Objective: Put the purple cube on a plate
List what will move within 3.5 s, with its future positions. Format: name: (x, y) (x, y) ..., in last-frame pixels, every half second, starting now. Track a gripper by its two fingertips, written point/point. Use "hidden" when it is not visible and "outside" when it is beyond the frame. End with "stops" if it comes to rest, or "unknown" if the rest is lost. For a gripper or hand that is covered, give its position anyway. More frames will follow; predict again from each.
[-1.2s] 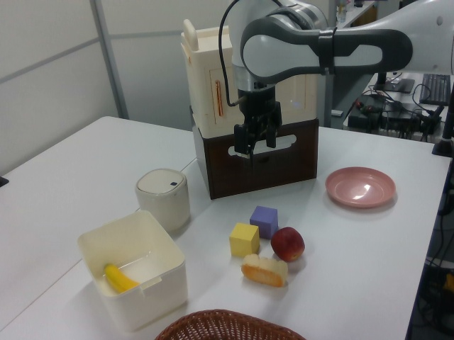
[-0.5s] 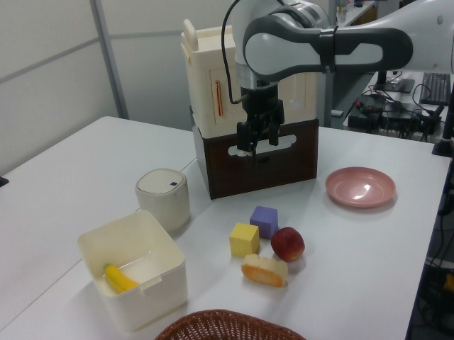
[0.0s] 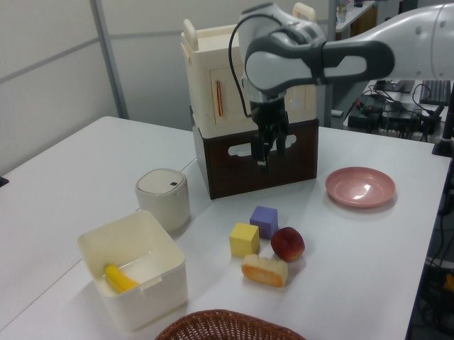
purple cube: (264, 222) (264, 222) (264, 223) (266, 218) (292, 194) (342, 170) (369, 175) (370, 181)
gripper: (281, 153)/(266, 171) (286, 176)/(274, 194) (276, 202)/(266, 221) (265, 217)/(257, 232) (285, 186)/(279, 198) (346, 164)/(345, 175) (370, 159)/(369, 173) (320, 155)/(308, 173)

